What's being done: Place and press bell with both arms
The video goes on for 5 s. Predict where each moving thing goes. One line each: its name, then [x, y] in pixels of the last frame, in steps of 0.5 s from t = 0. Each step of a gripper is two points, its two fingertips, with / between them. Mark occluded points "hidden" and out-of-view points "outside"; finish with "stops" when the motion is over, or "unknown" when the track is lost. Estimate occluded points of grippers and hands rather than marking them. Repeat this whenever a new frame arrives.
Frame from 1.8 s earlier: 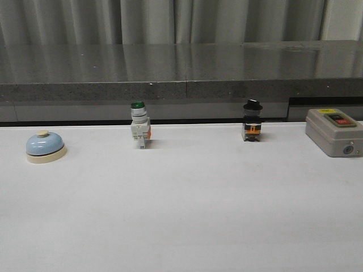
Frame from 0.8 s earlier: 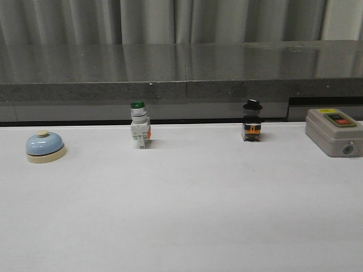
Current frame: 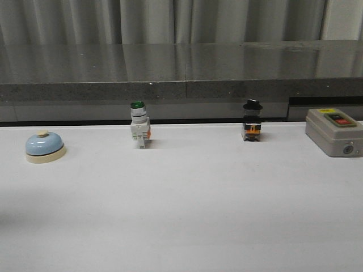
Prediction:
blue bell with cream base: [46, 147] [46, 147] [46, 147] [46, 147] [46, 147] [65, 125] [85, 102] [147, 115] [190, 157] [194, 171] [195, 173]
robot's left gripper: outside outside outside/[36, 78] [27, 116]/[64, 117] [34, 148]/[70, 149] [38, 156]/[64, 157] [51, 115]/[76, 116] [147, 111]/[174, 117] [182, 167]/[209, 178] [180, 174]/[209, 186] [175, 172]/[214, 188]

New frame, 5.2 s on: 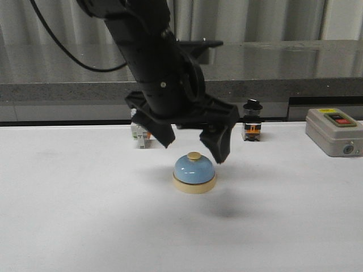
robot's left gripper: [179, 149]/[220, 161] [135, 83]/[178, 86] outside/[9, 51] outside outside outside outside outside outside stops

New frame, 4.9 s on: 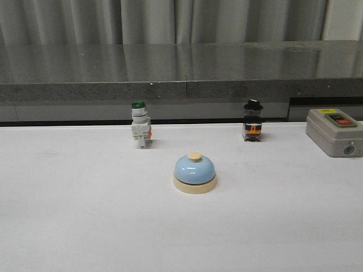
robot's right gripper: outside outside outside outside [293, 85]/[293, 85] [210, 125]/[210, 125] [197, 145]/[197, 145] [195, 156]/[195, 156] [196, 121]/[196, 121] [282, 32]/[282, 32] outside

